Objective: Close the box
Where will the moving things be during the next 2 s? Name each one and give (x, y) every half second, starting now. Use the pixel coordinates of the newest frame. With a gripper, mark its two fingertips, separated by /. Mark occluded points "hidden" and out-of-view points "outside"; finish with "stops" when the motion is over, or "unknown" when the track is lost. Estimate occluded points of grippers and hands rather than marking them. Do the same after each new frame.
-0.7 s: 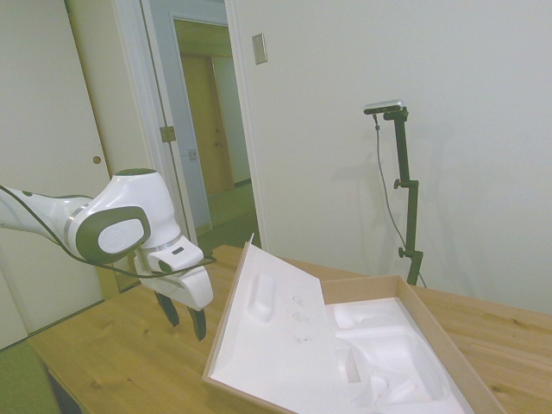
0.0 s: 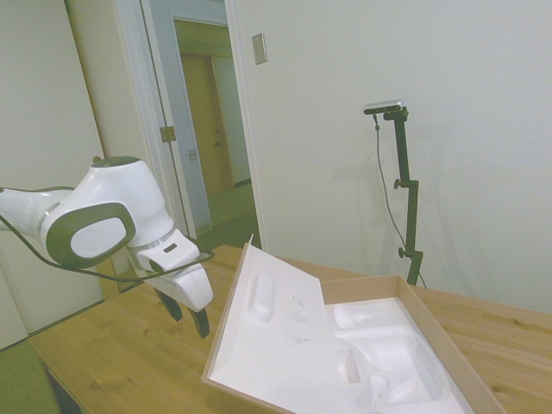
brown cardboard box lid: (278, 336) (289, 329) (316, 328) (346, 328) (412, 354)
gripper: (205, 338)/(181, 322) (235, 291)/(210, 270) (312, 288)/(284, 259) (331, 277)/(301, 247) (349, 284)/(318, 252)

